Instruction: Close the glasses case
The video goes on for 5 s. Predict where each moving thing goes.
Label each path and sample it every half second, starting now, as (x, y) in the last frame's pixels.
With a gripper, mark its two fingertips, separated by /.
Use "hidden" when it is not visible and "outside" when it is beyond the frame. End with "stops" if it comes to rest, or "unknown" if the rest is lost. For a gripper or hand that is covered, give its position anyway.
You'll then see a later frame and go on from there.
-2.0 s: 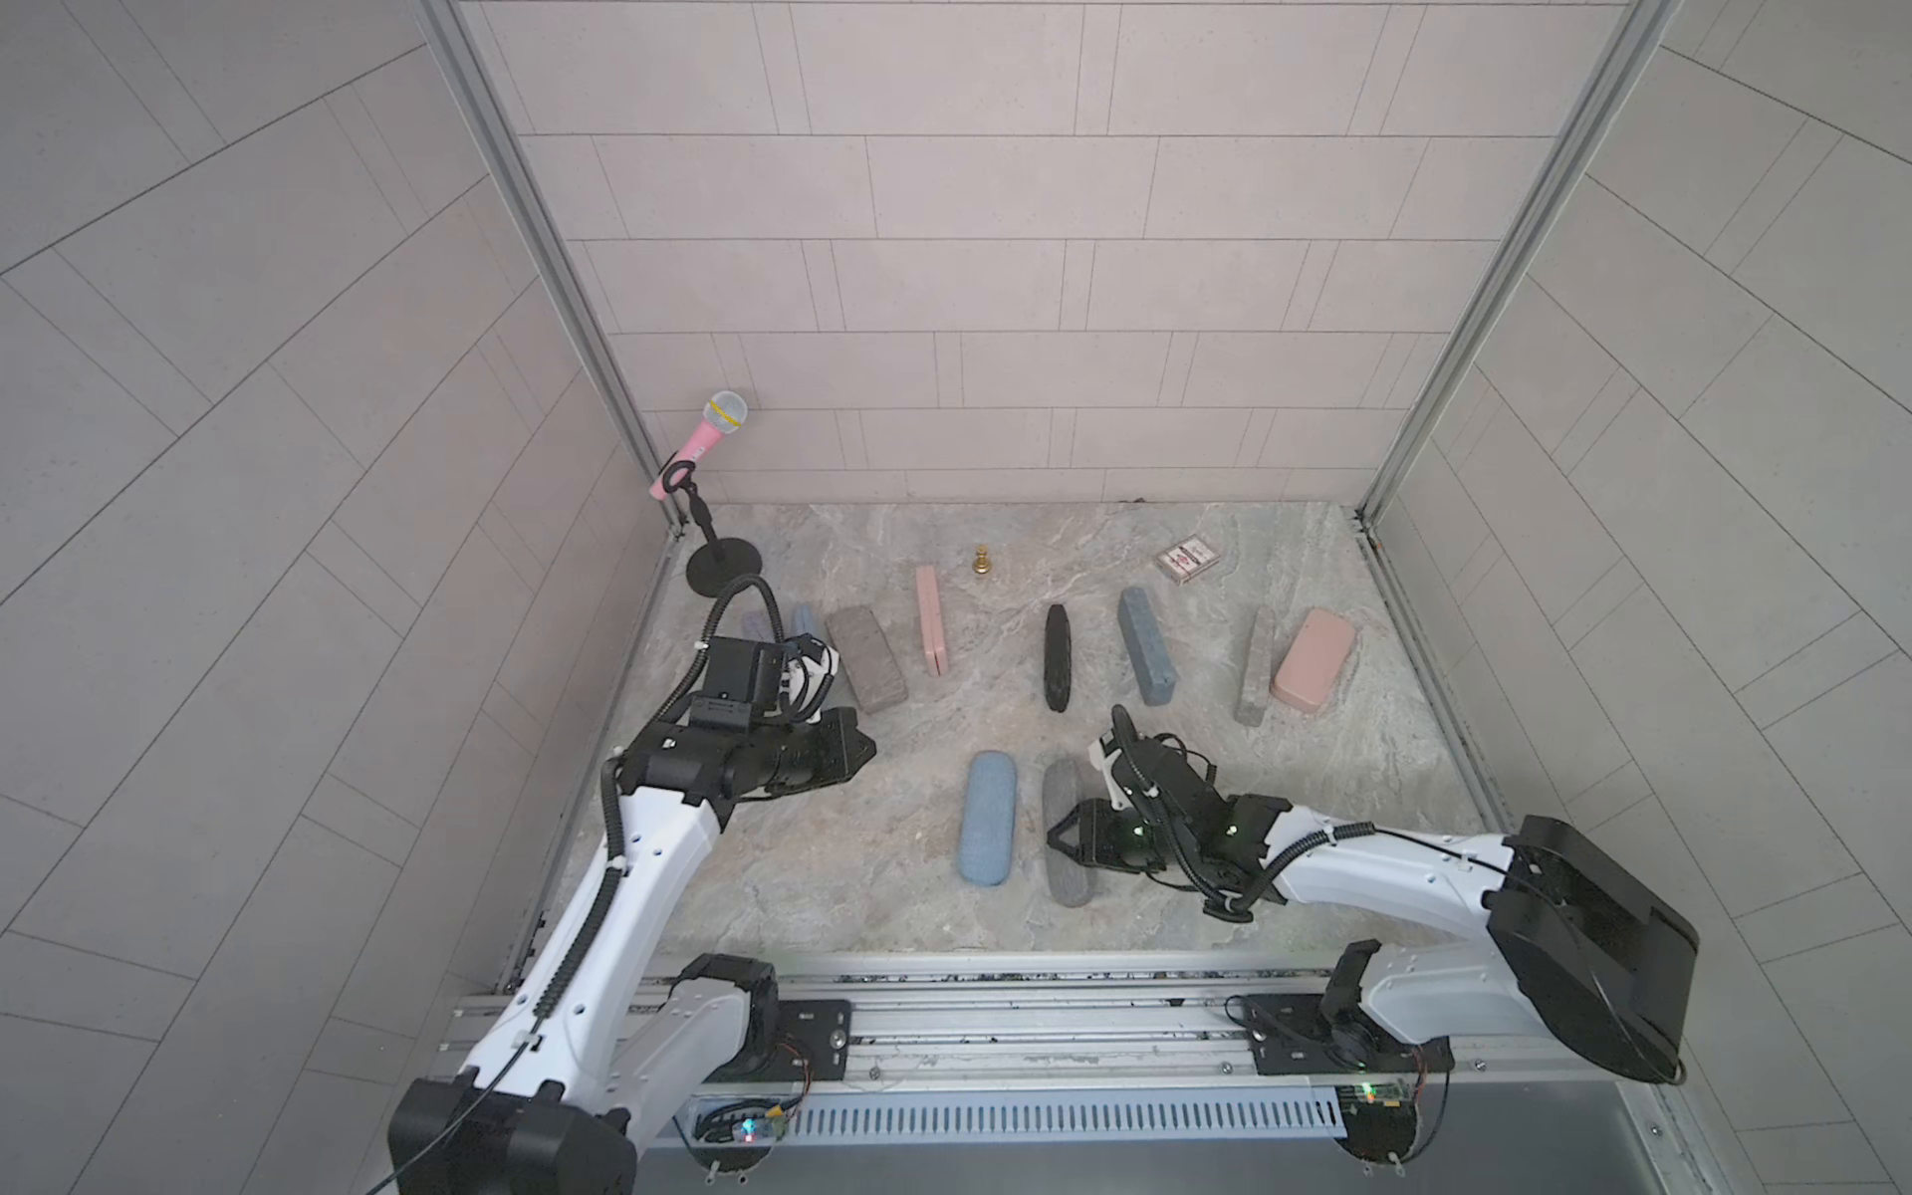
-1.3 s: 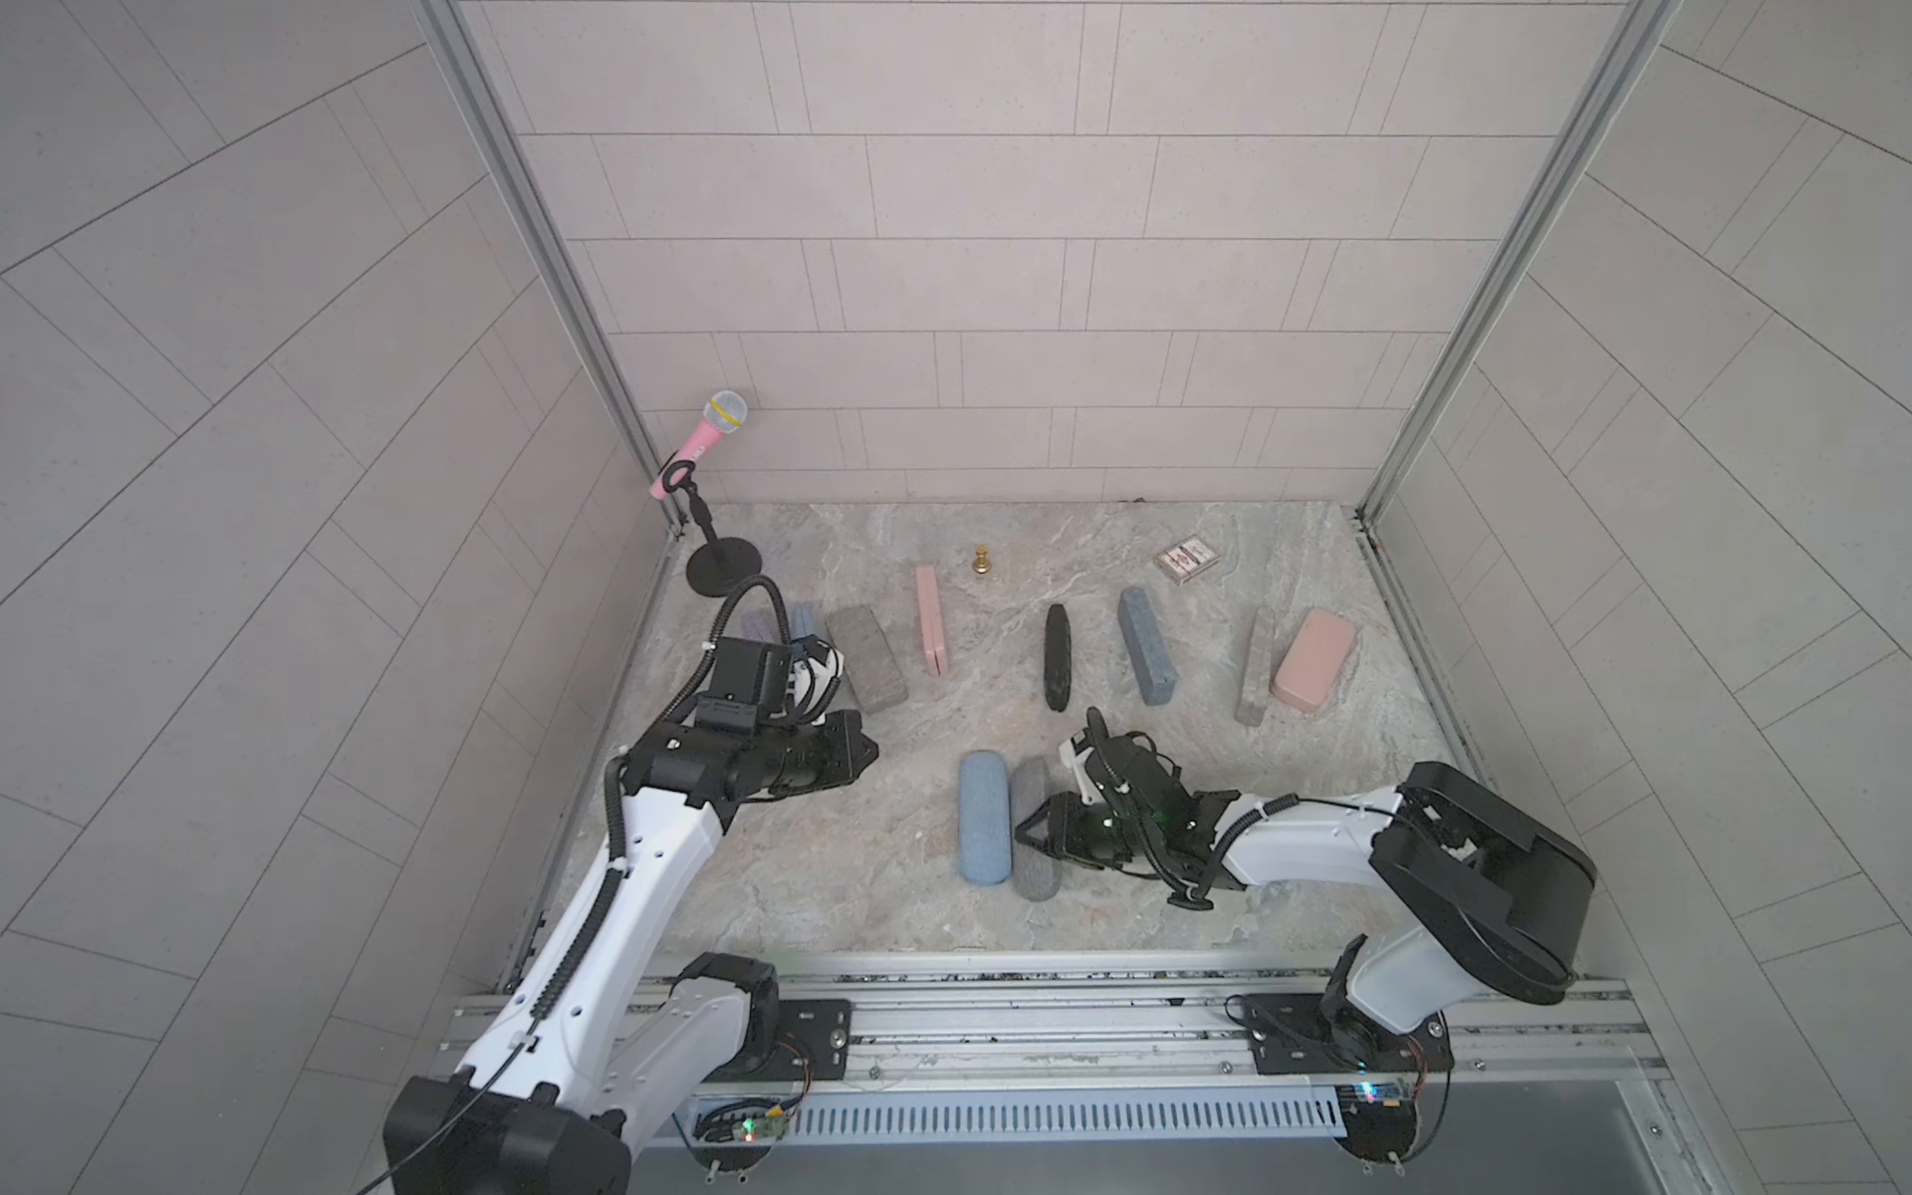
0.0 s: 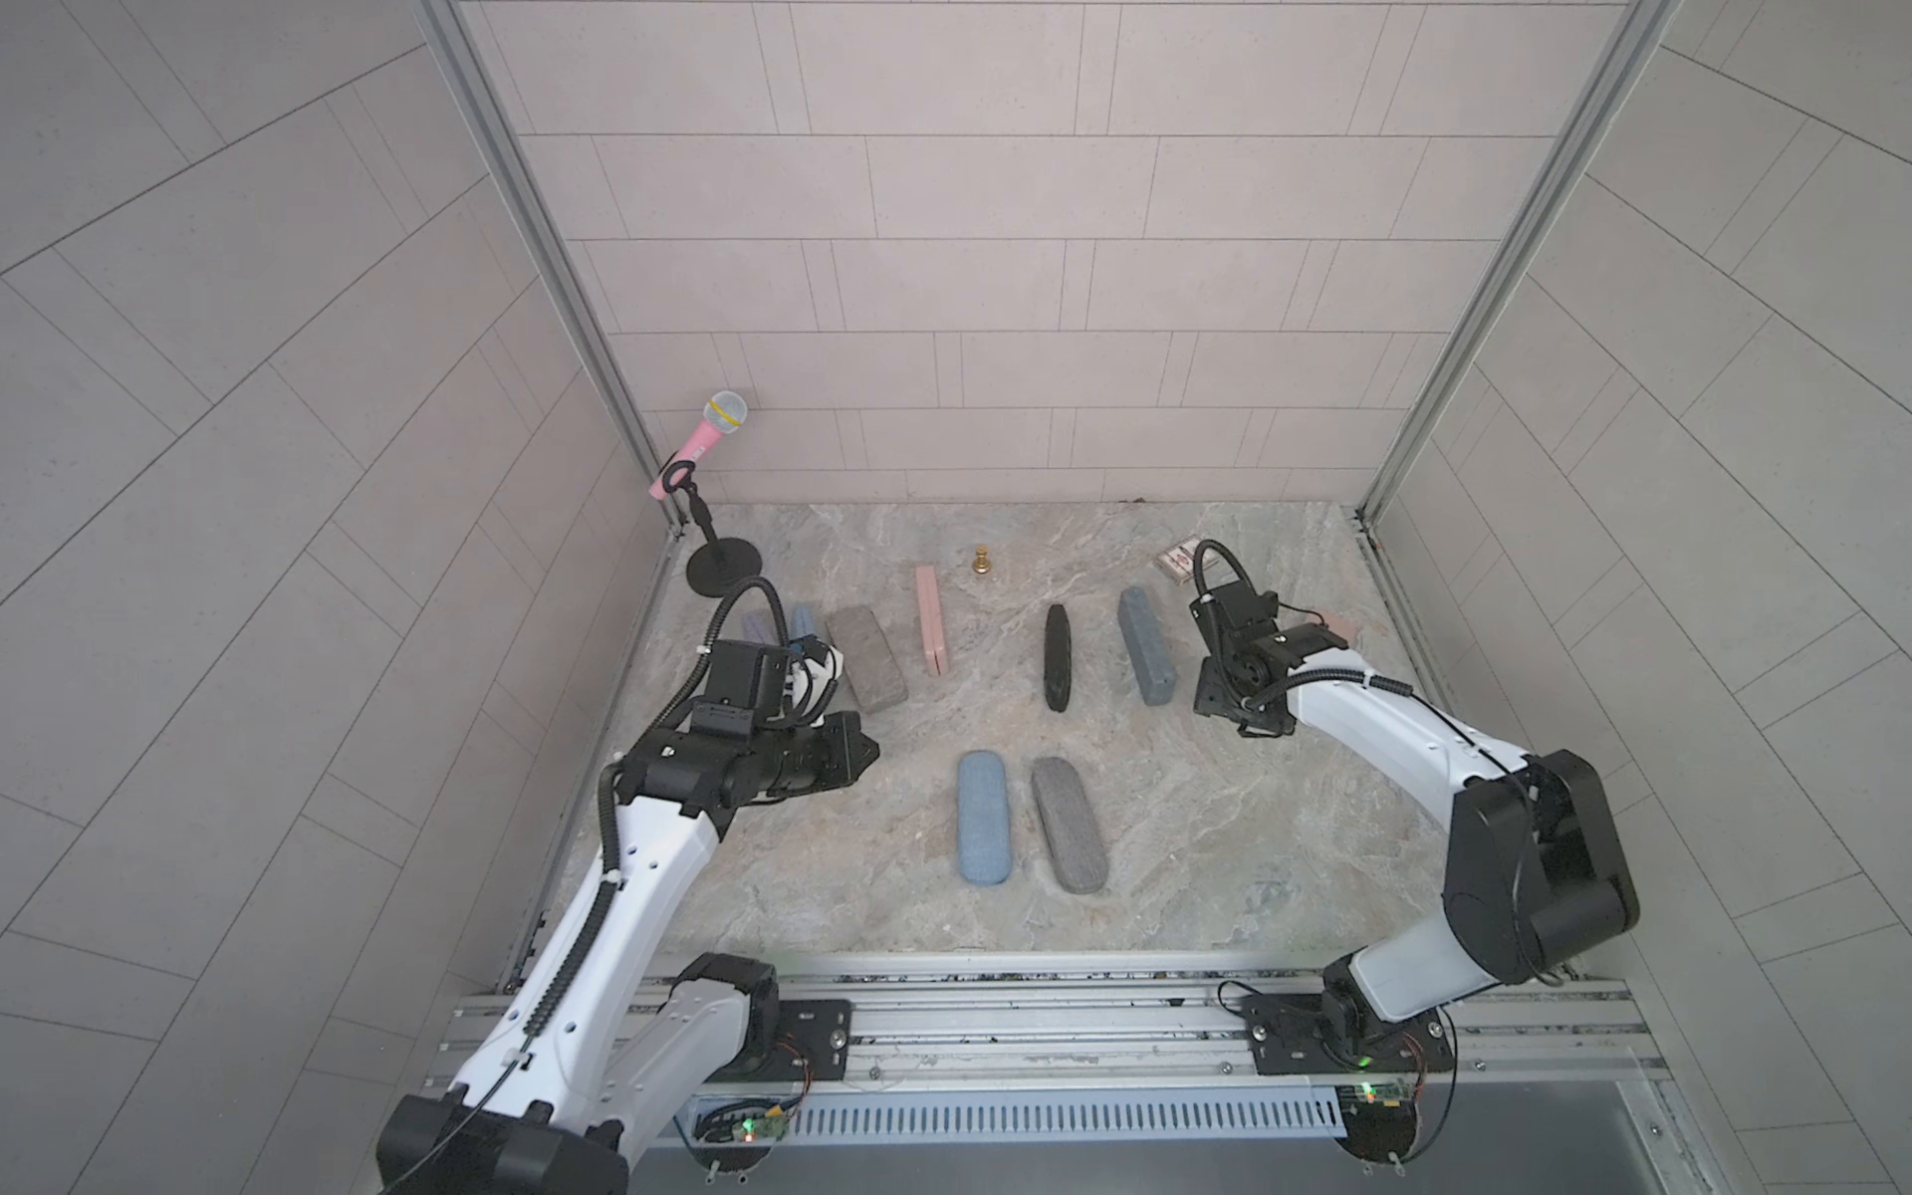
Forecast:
black oval glasses case: (1058, 657) (1058, 657) (1058, 657) (1049, 654) (1099, 684) (1150, 804) (1135, 828) (1111, 828) (1095, 832) (1111, 836) (1111, 836)
right gripper: (1198, 708)/(1243, 726) (1117, 678)/(1162, 687) (1028, 687)/(1075, 690) (1031, 675)/(1061, 681) (1087, 699)/(1117, 720) (1144, 822)/(1168, 845) (1150, 839)/(1168, 866) (1123, 839)/(1144, 866) (1108, 843)/(1128, 873) (1132, 842)/(1150, 872) (1139, 830)/(1157, 859)

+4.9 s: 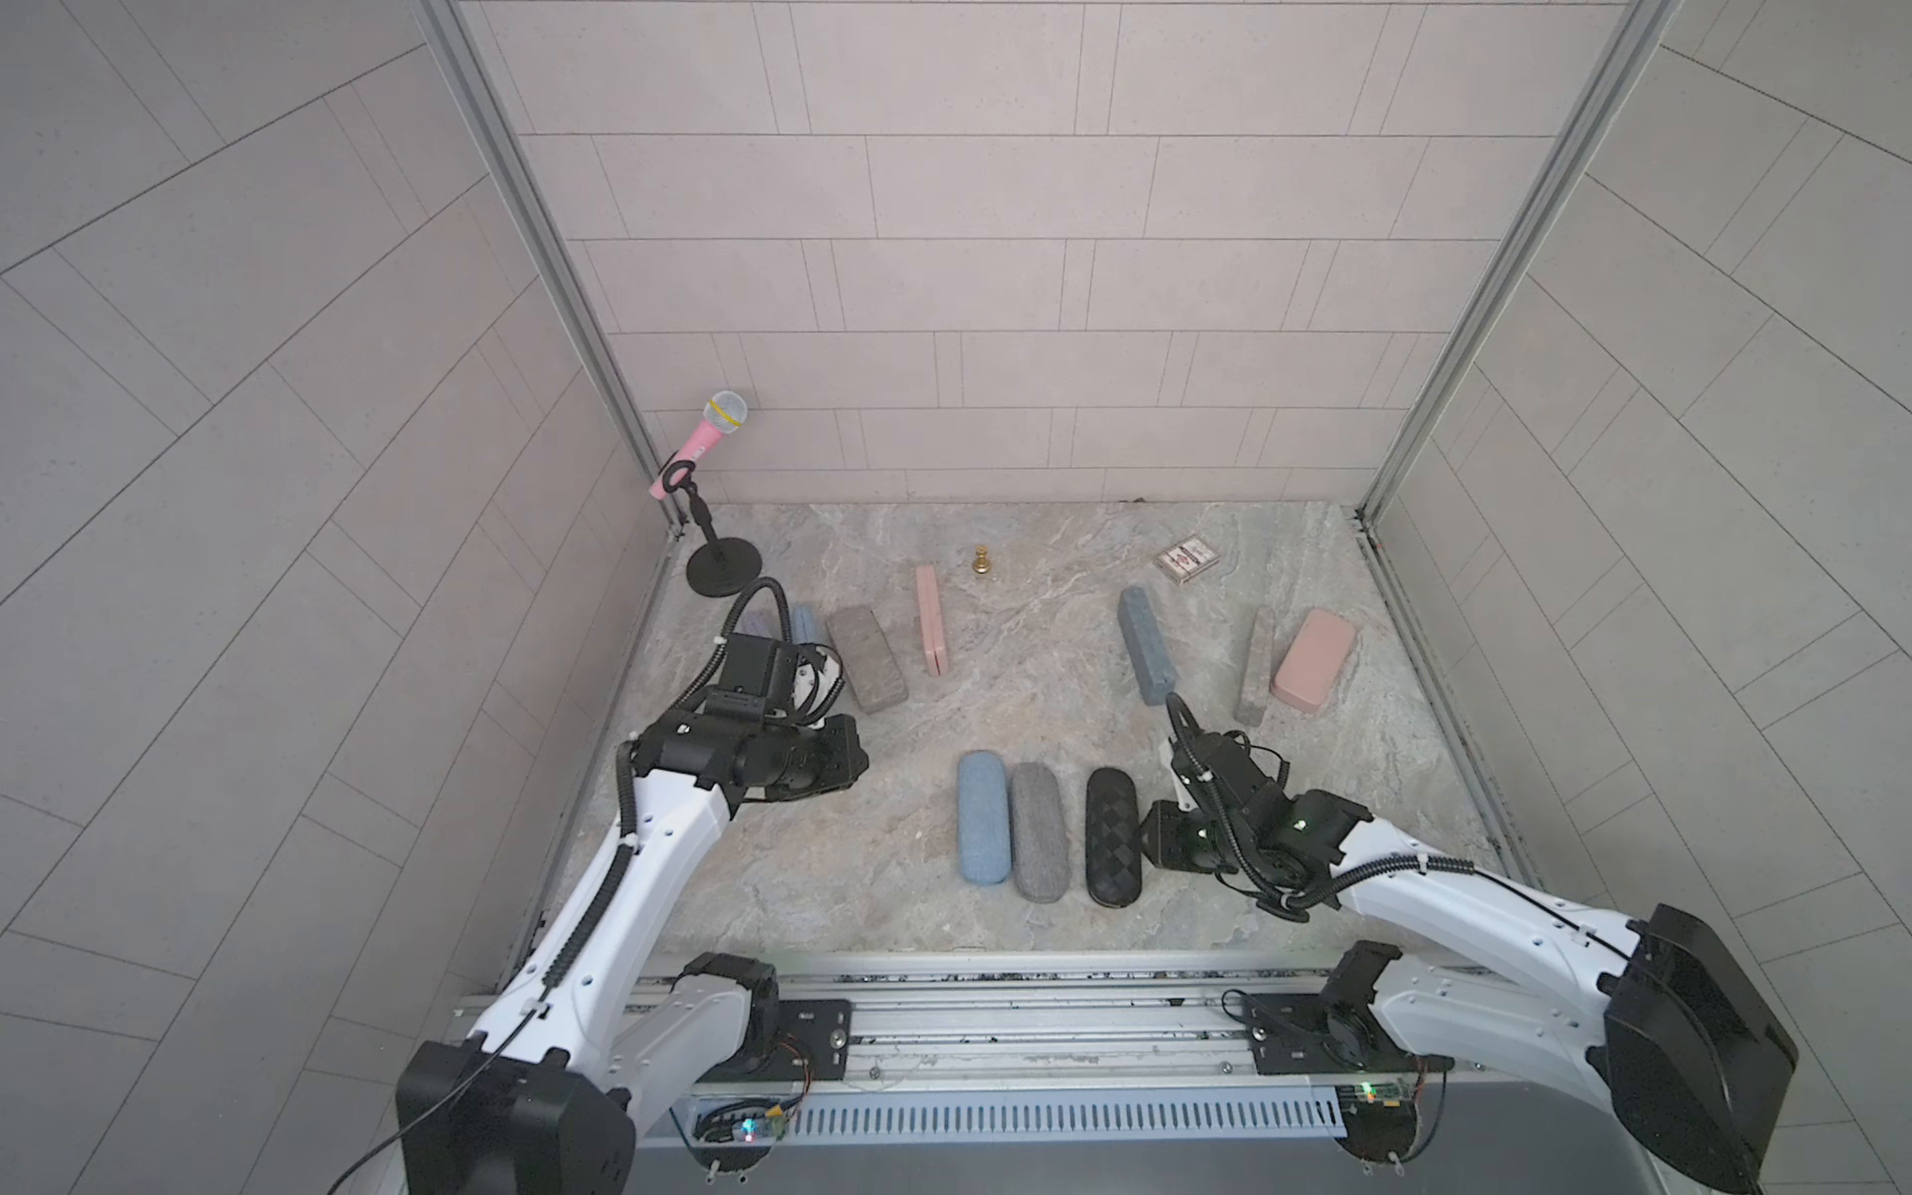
black oval glasses case: (1111, 836) (1109, 834) (1084, 836) stops
light blue oval glasses case: (807, 657) (807, 657) (807, 657) (807, 657) (807, 657) (807, 657) (807, 658) (818, 667) (859, 722) (893, 835) (922, 826)
left gripper: (851, 777)/(869, 762) (851, 777)/(869, 762) (839, 777)/(863, 760) (810, 699)/(857, 684) (795, 636)/(848, 627) (795, 648)/(840, 645) (795, 658)/(828, 655) (802, 669)/(836, 665) (841, 732)/(877, 726) (874, 851)/(909, 844) (899, 849)/(929, 835)
right gripper: (1141, 831)/(1159, 860) (1131, 826)/(1147, 855) (1107, 817)/(1118, 842) (1108, 792)/(1120, 816) (1111, 780)/(1126, 804) (1117, 777)/(1129, 801) (1122, 777)/(1135, 801) (1133, 780)/(1150, 804) (1152, 796)/(1173, 820) (1160, 805)/(1181, 829) (1165, 812)/(1185, 836)

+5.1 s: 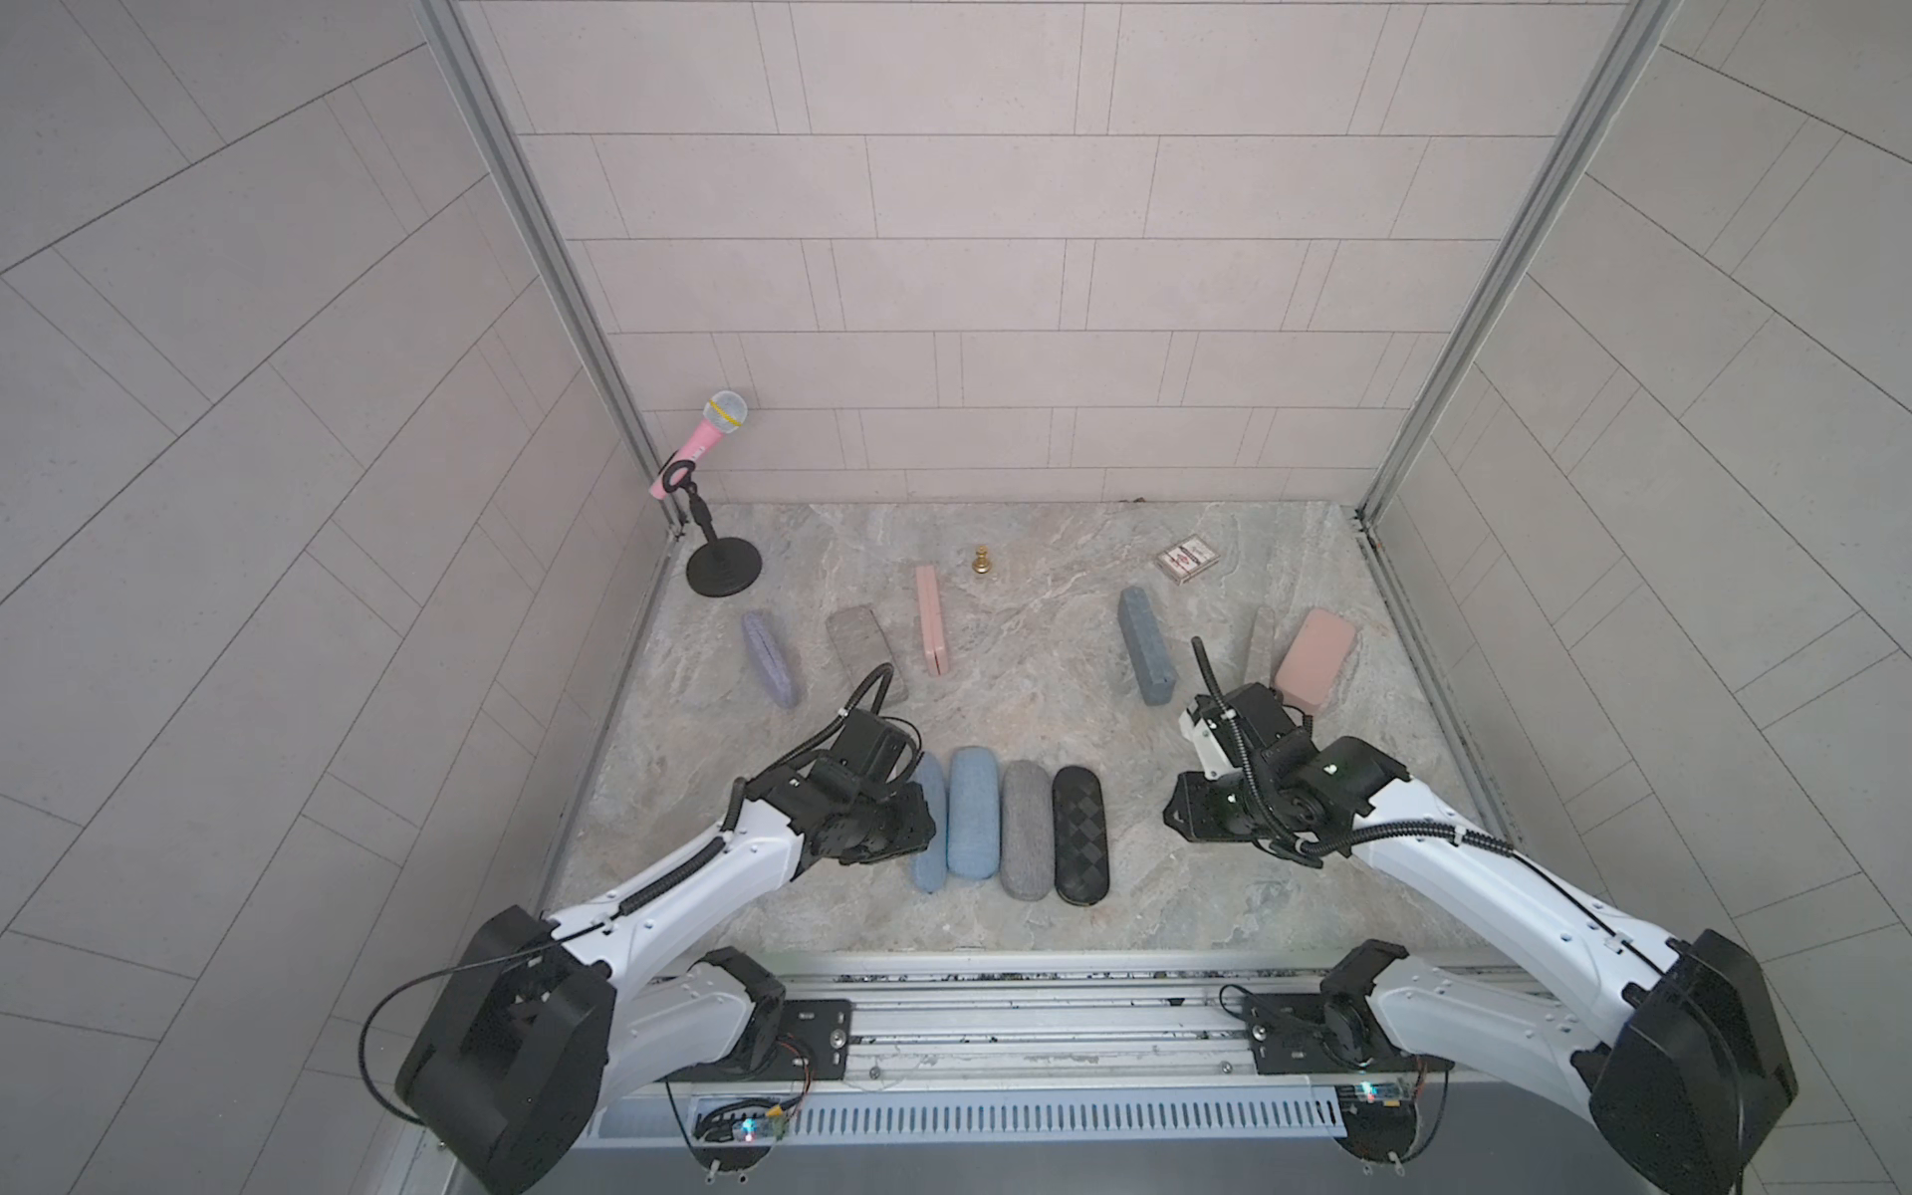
light blue oval glasses case: (974, 813) (974, 813) (974, 813) (974, 813) (974, 813) (974, 813) (974, 813) (974, 813) (975, 813) (990, 811) (1052, 798)
grey oval glasses case: (1028, 831) (1028, 831) (1028, 831) (1028, 831) (1028, 831) (1028, 831) (1028, 831) (1028, 831) (1029, 830) (1043, 823) (1102, 813)
black oval glasses case: (1081, 834) (1081, 834) (1081, 834) (1081, 834) (1081, 834) (1081, 834) (1081, 834) (1081, 834) (1082, 834) (1097, 832) (1157, 822)
light blue oval glasses case: (926, 825) (917, 828) (887, 834) (887, 834) (887, 834) (887, 834) (887, 834) (889, 834) (903, 833) (938, 828) (998, 813)
purple oval glasses case: (771, 660) (771, 660) (771, 660) (771, 660) (771, 660) (772, 665) (790, 714) (836, 819) (856, 838) (894, 825) (955, 807)
left gripper: (902, 848)/(932, 834) (893, 851)/(926, 836) (854, 795)/(902, 777) (765, 671)/(829, 642) (751, 662)/(807, 638) (754, 666)/(794, 650) (772, 717)/(808, 705) (818, 823)/(854, 811) (838, 851)/(874, 842) (876, 842)/(912, 834) (937, 823)/(973, 817)
right gripper: (1165, 813)/(1186, 836) (1159, 813)/(1180, 836) (1150, 813)/(1171, 836) (1131, 801)/(1152, 822) (1115, 796)/(1135, 816) (1105, 786)/(1123, 804) (1112, 788)/(1131, 807) (1132, 797)/(1153, 818) (1147, 810)/(1168, 831) stops

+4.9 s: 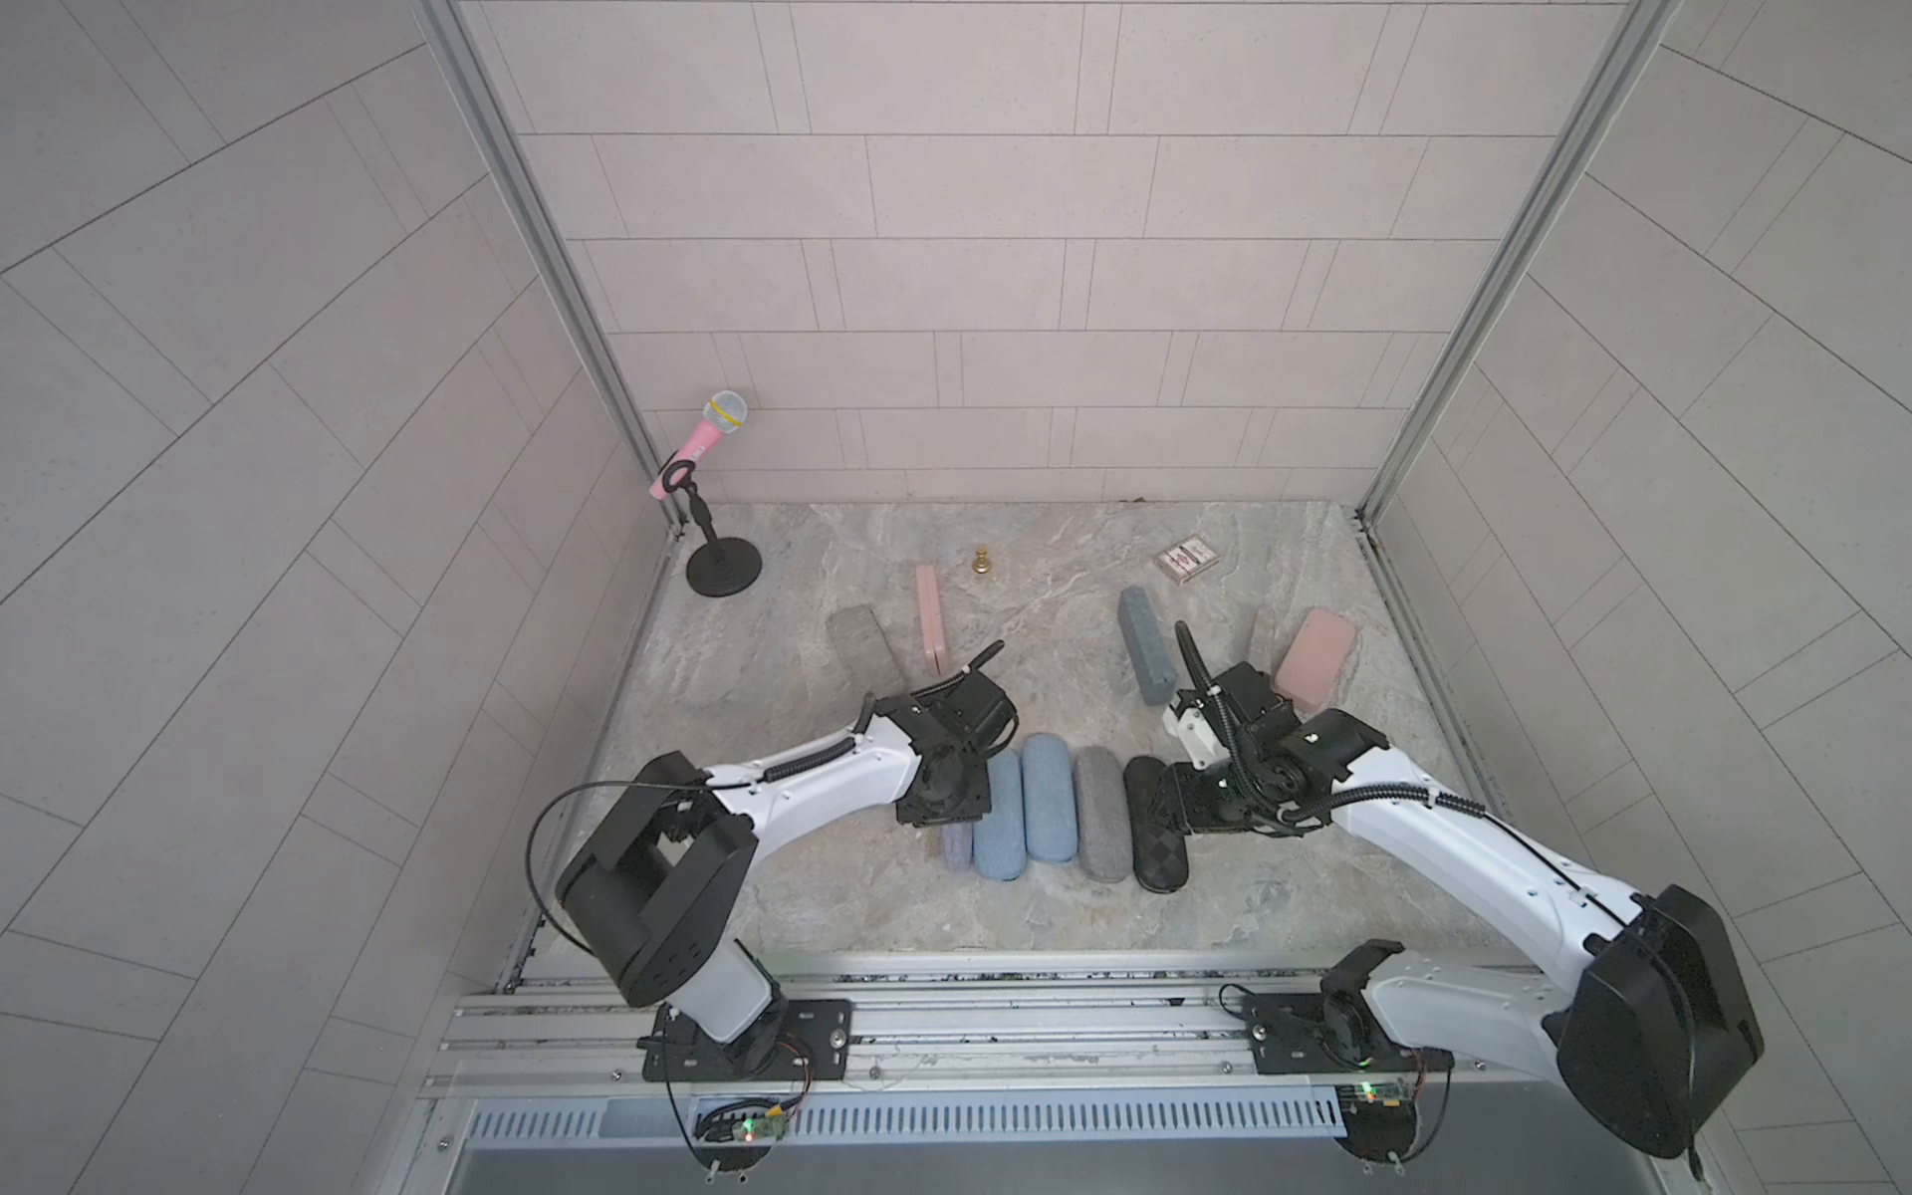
purple oval glasses case: (956, 807) (949, 809) (926, 814) (916, 816) (914, 816) (912, 816) (911, 816) (929, 814) stops
left gripper: (938, 822)/(974, 816) (928, 829)/(964, 823) (898, 832)/(946, 823) (884, 833)/(934, 824) (875, 831)/(916, 822) (867, 828)/(897, 819) (872, 829)/(899, 820) (898, 827)/(925, 820) (911, 810)/(942, 804) (896, 780)/(929, 774) (866, 762)/(899, 753)
right gripper: (1150, 810)/(1171, 831) (1145, 802)/(1166, 823) (1131, 795)/(1152, 816) (1130, 797)/(1149, 818) (1155, 802)/(1170, 825) (1179, 807)/(1190, 831) (1182, 813)/(1193, 837) (1170, 816)/(1182, 839) (1174, 799)/(1191, 818) (1156, 741)/(1186, 750) (1111, 669)/(1165, 669)

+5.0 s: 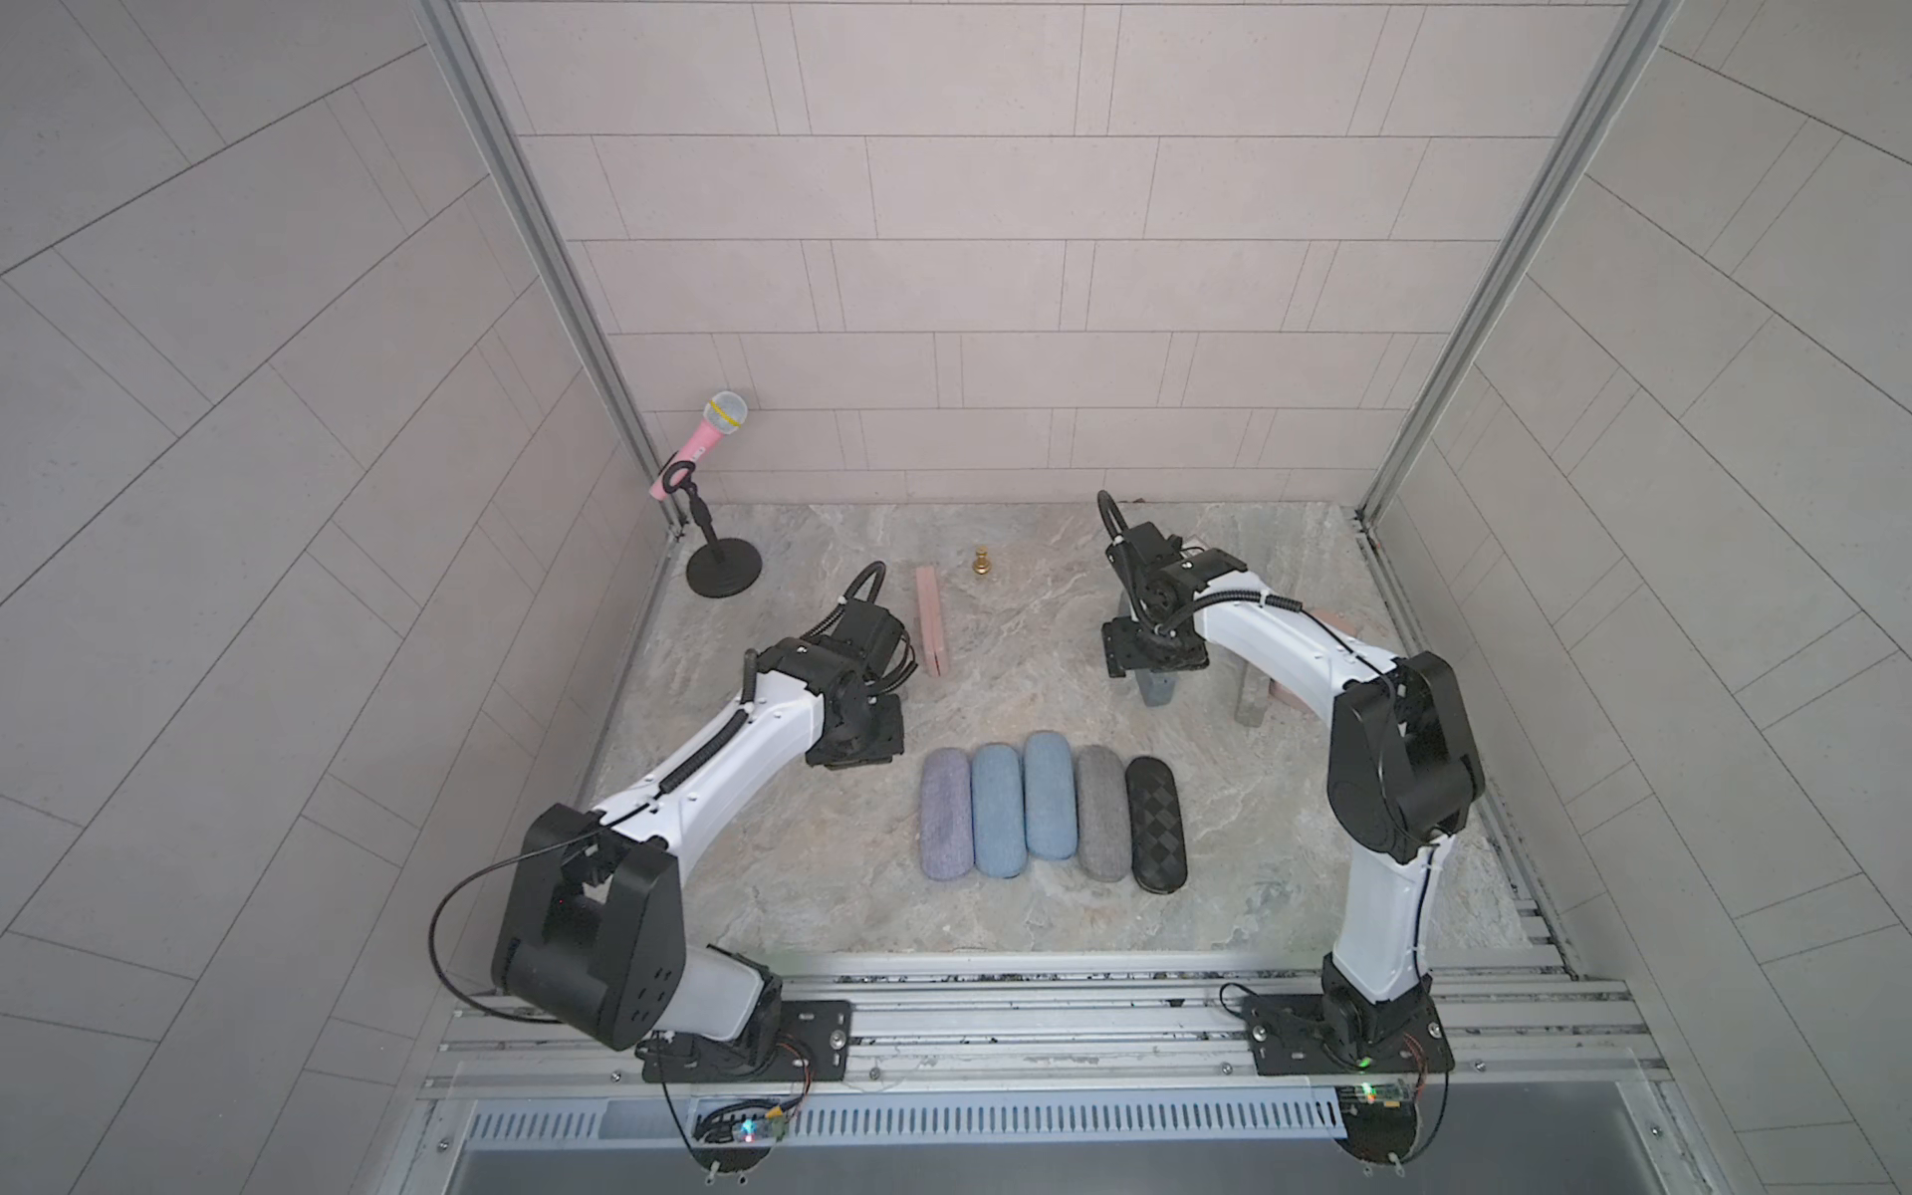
blue-grey rectangular glasses case: (1144, 645) (1144, 645) (1114, 654) (1067, 664) (1040, 669) stops
grey rectangular glasses case: (1258, 666) (1258, 666) (1258, 666) (1258, 666) (1258, 666) (1258, 666) (1258, 666) (1258, 666) (1258, 666) (1243, 668) (1171, 676)
left gripper: (866, 762)/(899, 753) (869, 765)/(902, 756) (861, 765)/(894, 756) (854, 777)/(887, 768) (851, 788)/(884, 779) (851, 792)/(884, 783) (842, 774)/(874, 765) (829, 765)/(862, 756) stops
right gripper: (1111, 669)/(1165, 669) (1126, 648)/(1168, 651) (1101, 655)/(1138, 664) (1056, 664)/(1092, 680) (1031, 671)/(1070, 689) (1037, 681)/(1081, 702) (1086, 661)/(1129, 677) (1149, 654)/(1201, 668) (1206, 654)/(1265, 664) (1213, 665)/(1259, 671) (1153, 671)/(1191, 682)

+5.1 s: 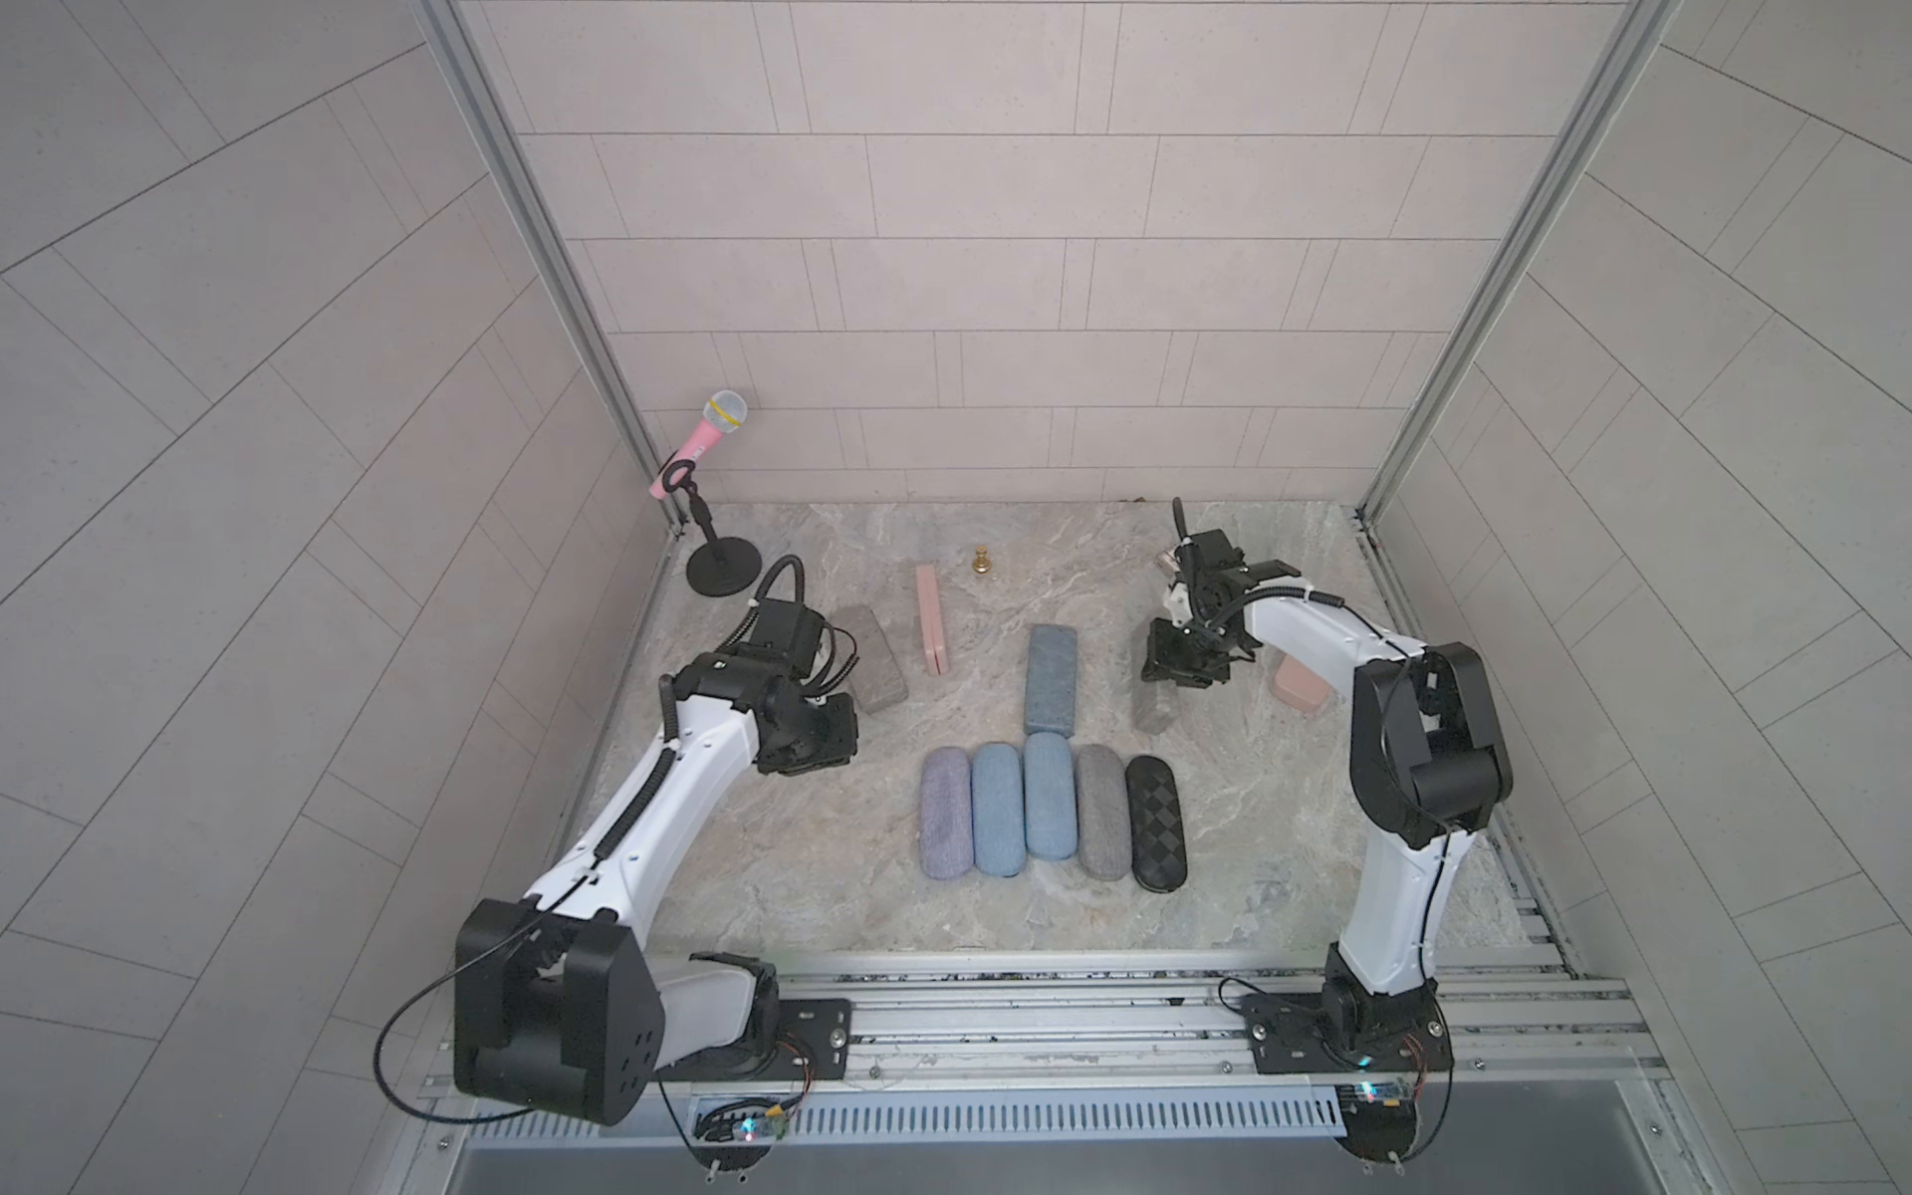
grey rectangular glasses case: (1156, 678) (1109, 686) stops
wide pink glasses case: (1314, 660) (1314, 660) (1314, 660) (1314, 660) (1314, 660) (1314, 660) (1262, 677) (1209, 695) (1177, 705) stops
right gripper: (1141, 672)/(1177, 684) (1098, 681)/(1135, 697) (1108, 685)/(1147, 701) (1150, 678)/(1198, 698) (1204, 663)/(1268, 691) (1258, 648)/(1338, 684) (1213, 676)/(1291, 703) (1168, 703)/(1244, 721) (1147, 714)/(1222, 726) (1185, 691)/(1233, 703) (1195, 696)/(1228, 708)

